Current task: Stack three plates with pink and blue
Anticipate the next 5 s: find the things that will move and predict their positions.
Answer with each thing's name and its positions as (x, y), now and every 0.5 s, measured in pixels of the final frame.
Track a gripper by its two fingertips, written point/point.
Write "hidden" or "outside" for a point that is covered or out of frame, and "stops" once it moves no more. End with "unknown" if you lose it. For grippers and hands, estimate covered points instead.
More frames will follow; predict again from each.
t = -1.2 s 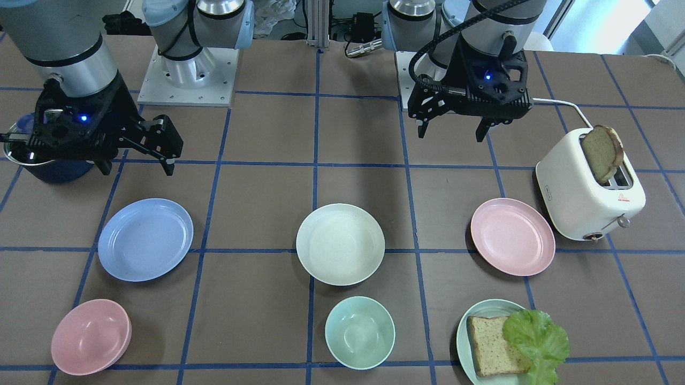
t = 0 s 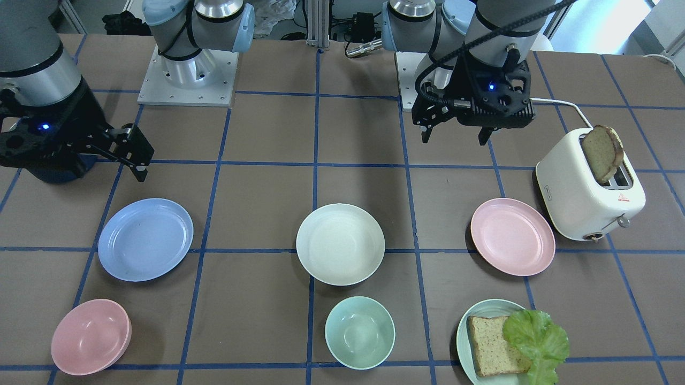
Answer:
blue plate: (146, 240) (146, 240) (146, 240) (145, 240) (145, 240) (145, 240) (139, 245) (127, 249) (113, 250) (104, 251) (111, 255)
pink plate: (513, 236) (513, 236) (513, 236) (512, 236) (510, 236) (508, 236) (495, 236) (456, 236) (397, 235) (351, 235) (346, 238)
robot's left gripper: (478, 143)/(426, 141) (478, 183)/(434, 184) (478, 215)/(440, 217) (481, 223)/(450, 225) (477, 227)/(459, 228) (470, 231)/(468, 231) (456, 233)/(454, 233) (410, 231)/(408, 231) (334, 229)/(333, 229) (307, 220)/(305, 220) (303, 223)/(300, 222)
robot's right gripper: (142, 179)/(87, 175) (99, 224)/(51, 219) (96, 243)/(56, 240) (112, 240)/(76, 241) (118, 239)/(89, 240) (112, 240)/(101, 240) (103, 242)/(101, 242) (79, 245)/(77, 245) (59, 245)/(57, 245) (54, 244)/(52, 244) (53, 244)/(51, 244)

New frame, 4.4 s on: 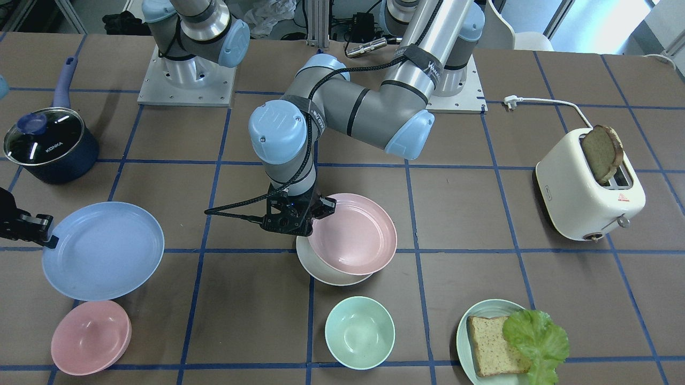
blue plate: (103, 250) (110, 254) (116, 258) (173, 257) (249, 252) (291, 249) (334, 246) (339, 242) stops
robot's left gripper: (310, 221)/(308, 221) (302, 222)/(301, 222) (317, 227)/(290, 223) (370, 212)/(324, 207) (423, 174)/(372, 171) (444, 153)/(391, 152) (447, 150)/(395, 150) (447, 149)/(395, 149) (449, 143)/(397, 143) (448, 143)/(396, 143) (455, 144)/(403, 143)
robot's right gripper: (55, 244)/(53, 244) (49, 243)/(47, 243) (66, 246)/(64, 245) (122, 246)/(120, 245) (208, 234)/(207, 233) (271, 230)/(269, 230) (295, 227)/(293, 227) (299, 224)/(297, 223) (279, 246)/(253, 240) (198, 242)/(148, 238) (175, 177)/(119, 173)

